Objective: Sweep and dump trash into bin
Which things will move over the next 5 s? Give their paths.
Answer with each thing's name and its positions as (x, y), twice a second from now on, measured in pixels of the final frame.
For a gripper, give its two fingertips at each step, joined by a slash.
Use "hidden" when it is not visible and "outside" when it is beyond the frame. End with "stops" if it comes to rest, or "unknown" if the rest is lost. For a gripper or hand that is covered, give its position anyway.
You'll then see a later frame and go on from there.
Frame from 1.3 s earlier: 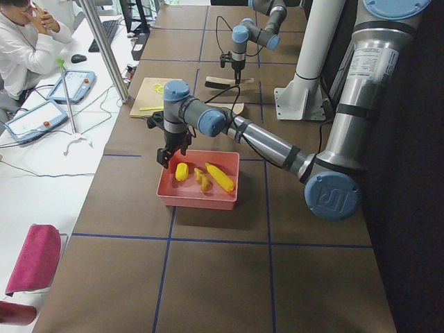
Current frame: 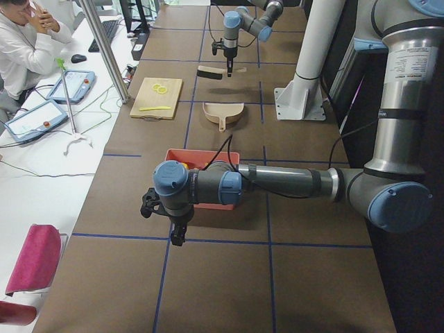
wooden hand brush with black bristles: (216, 72) (214, 51) (214, 35) (219, 30) (224, 26) (227, 33) stops
robot's left gripper: (183, 241)/(190, 215) (191, 250)/(198, 225) (196, 252)/(201, 226) (198, 247)/(203, 221) (201, 244)/(206, 218) (205, 242)/(211, 217) stops
robot's right gripper: (230, 79)/(230, 76) (226, 58)/(226, 56) (227, 33)/(227, 31) (236, 24)/(235, 22) (236, 29)/(236, 27) (238, 37)/(238, 35) (237, 36)/(236, 32) (232, 19)/(231, 14) (229, 5)/outside stops

